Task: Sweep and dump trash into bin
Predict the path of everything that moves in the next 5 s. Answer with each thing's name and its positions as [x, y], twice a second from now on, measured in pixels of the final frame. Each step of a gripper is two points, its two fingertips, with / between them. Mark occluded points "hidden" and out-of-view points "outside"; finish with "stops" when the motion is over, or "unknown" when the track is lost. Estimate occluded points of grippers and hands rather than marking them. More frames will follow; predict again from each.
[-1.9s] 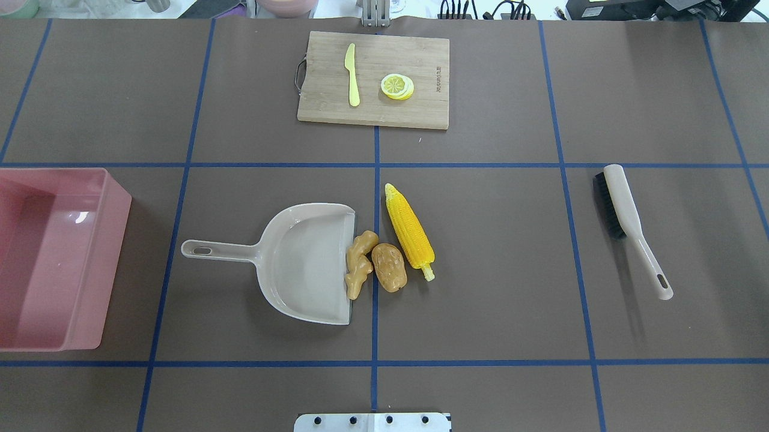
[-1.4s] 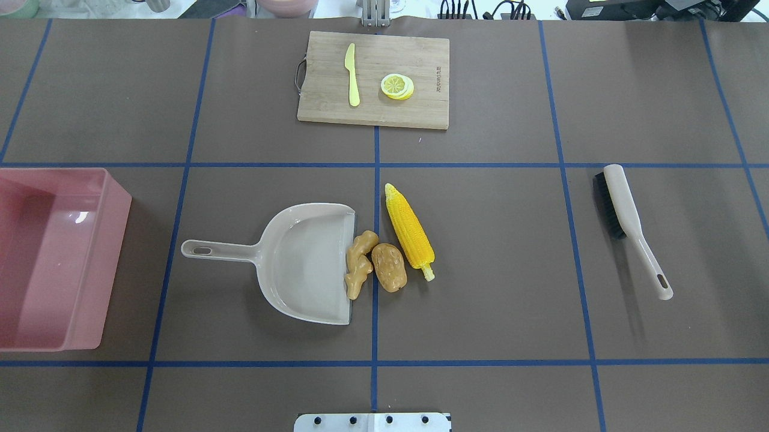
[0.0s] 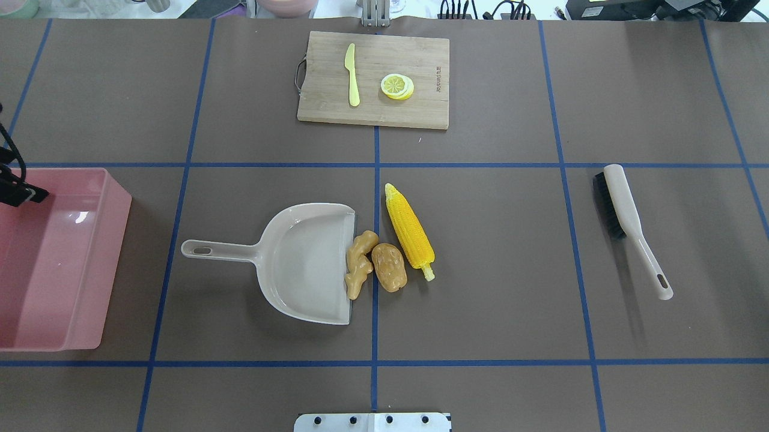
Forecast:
hand brush with black bristles: [628, 223] [628, 223] [628, 223] [628, 223] [628, 223] [628, 223] [628, 223] [628, 223] [628, 223] [619, 213] [604, 196]
robot's left gripper: [13, 161]/[41, 196] [76, 171]/[95, 214] [156, 203]/[161, 251] [190, 225]/[188, 274] [205, 218]/[203, 266] [219, 217]/[217, 264] [232, 230]/[228, 276] [237, 242]/[232, 288] [231, 241]/[226, 286] [229, 240]/[224, 285] [225, 234]/[221, 279]
robot's right gripper: outside outside outside [698, 188]/[742, 179] [629, 242]/[672, 230] [627, 269]/[670, 257] [629, 273]/[672, 262] [626, 275]/[668, 268] [630, 275]/[660, 270] [635, 274]/[648, 271] [624, 264]/[636, 261]

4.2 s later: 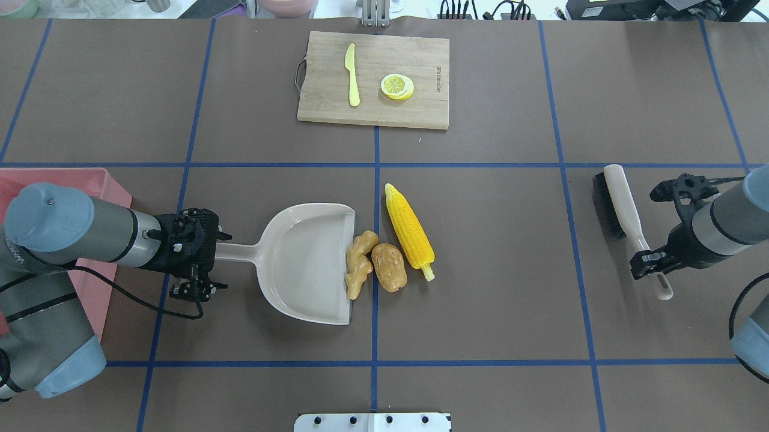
hand brush with black bristles: [628, 223] [613, 206] [597, 189] [575, 181] [537, 197] [500, 235] [471, 255] [447, 259] [420, 265] [401, 267] [379, 269]
yellow corn cob: [410, 232] [410, 232] [410, 232] [410, 232] [410, 232] [410, 232] [410, 232] [408, 232] [393, 233] [375, 234] [359, 236]
ginger root: [359, 264] [359, 264] [359, 264] [359, 264] [359, 264] [359, 264] [359, 264] [359, 264] [343, 263] [324, 263] [312, 262]
brown potato: [389, 268] [389, 268] [389, 268] [389, 268] [389, 268] [389, 268] [389, 268] [389, 268] [371, 271] [355, 277] [335, 290]
robot's left gripper: [230, 241]/[225, 285] [228, 239]/[224, 284] [225, 233]/[221, 278] [221, 237]/[217, 281] [218, 236]/[215, 281] [218, 238]/[214, 283] [219, 239]/[215, 284] [216, 238]/[212, 284] [214, 240]/[210, 285] [209, 241]/[205, 286] [208, 242]/[204, 288]
robot's right gripper: [633, 275]/[654, 271] [632, 273]/[645, 270] [612, 246]/[625, 244] [575, 228]/[590, 226] [530, 263]/[545, 260] [496, 307]/[511, 304] [478, 304]/[492, 301] [445, 310]/[459, 307] [419, 316]/[433, 314] [399, 316]/[413, 315] [373, 319]/[387, 318]

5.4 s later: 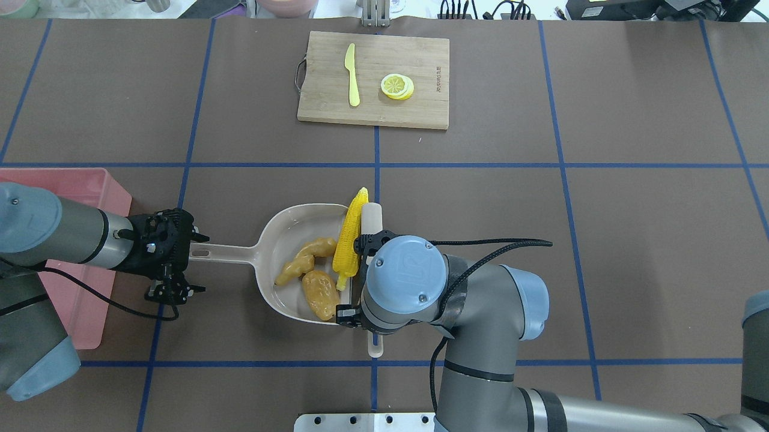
hand brush with black bristles: [371, 272] [350, 273] [332, 270] [338, 278] [344, 286] [378, 263] [415, 238] [420, 225] [381, 230] [357, 235] [345, 238]
yellow corn cob: [351, 236] [329, 234] [315, 230] [320, 233] [324, 236] [324, 236] [324, 235] [324, 235] [324, 235] [316, 244] [311, 248]
ginger root: [303, 260] [291, 259] [278, 259] stops
brown potato: [321, 295] [306, 301] [305, 299] [306, 299] [308, 300] [308, 300] [308, 300] [308, 300] [308, 300] [314, 300] [317, 300]
robot's left gripper: [208, 243]/[204, 288] [208, 244]/[204, 290] [208, 244]/[204, 290] [209, 243]/[204, 289] [210, 243]/[205, 289] [208, 242]/[204, 289] [208, 248]/[205, 284] [210, 256]/[209, 281] [211, 260]/[211, 279] stops
robot's right gripper: [354, 327]/[369, 327] [332, 324]/[346, 325] [313, 321]/[327, 323] [315, 329]/[329, 331] [328, 340]/[343, 342] [365, 316]/[379, 318] [420, 292]/[435, 291] [418, 273]/[432, 270] [383, 277]/[397, 273] [356, 289]/[369, 286] [337, 288]/[351, 287]

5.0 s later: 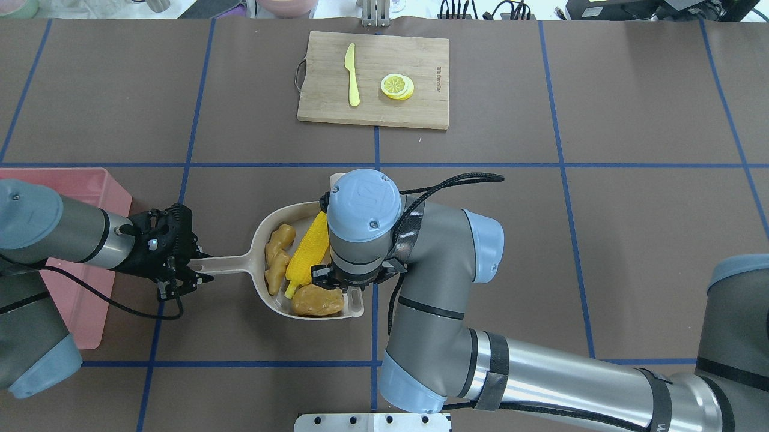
beige dustpan: [286, 262] [285, 261] [282, 257] [275, 237] [268, 216] [163, 176] [39, 174] [2, 223] [2, 247] [2, 258] hidden
hand brush with black bristles: [345, 238] [351, 231] [390, 215] [461, 195] [531, 174] [598, 177] [648, 186] [682, 208] [694, 221] [705, 233] [711, 240]
yellow corn cob: [311, 248] [311, 249] [308, 245] [301, 224] [294, 203] [191, 163] [45, 154] hidden hidden hidden [61, 235]
ginger root: [278, 258] [277, 259] [273, 255] [265, 235] [258, 216] [155, 183] hidden hidden hidden hidden [17, 218]
brown potato: [317, 300] [318, 301] [315, 297] [309, 276] [302, 256] [207, 212] [70, 200] [9, 242] [4, 262] [15, 269] [55, 276]
robot's left gripper: [212, 262]/[212, 279] [211, 263]/[210, 280] [208, 260]/[207, 277] [210, 254]/[209, 272] [191, 226]/[191, 243] [86, 200]/[88, 218] outside outside outside outside outside
robot's right gripper: [337, 288]/[351, 287] [344, 283]/[359, 282] [383, 270]/[398, 270] [449, 257]/[464, 255] [539, 229]/[554, 225] [607, 228]/[621, 225] [654, 232]/[668, 231] [689, 258]/[703, 258] [701, 273]/[715, 272] [719, 288]/[733, 287] [725, 292]/[738, 291]

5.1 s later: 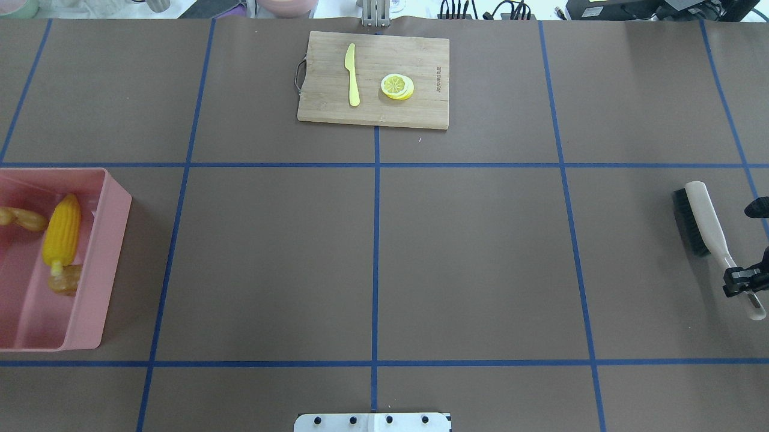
beige dustpan: hidden hidden [15, 205] [94, 226] [214, 226] [270, 229] [288, 229] [295, 234] stops
yellow corn cob: [61, 235] [72, 232] [79, 230] hidden [79, 230] stops
robot's left gripper: outside outside outside outside [140, 199]/[133, 217] [195, 204]/[189, 220] [217, 205]/[212, 221] [226, 210]/[220, 228] [229, 202]/[219, 237] [182, 161]/[178, 207] [14, 162]/[38, 195]
robot's right gripper: [724, 293]/[738, 292] [717, 294]/[745, 292] [707, 280]/[754, 277] [753, 223]/outside outside outside outside outside outside outside outside

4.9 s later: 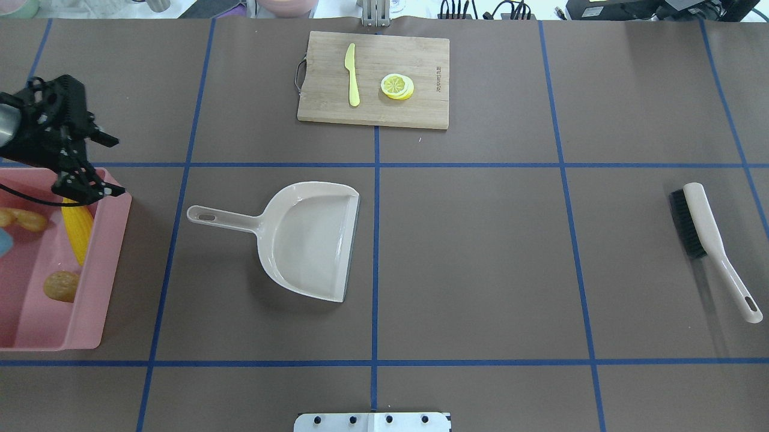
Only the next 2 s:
robot's left gripper: [64, 154]/[80, 194] outside outside outside outside

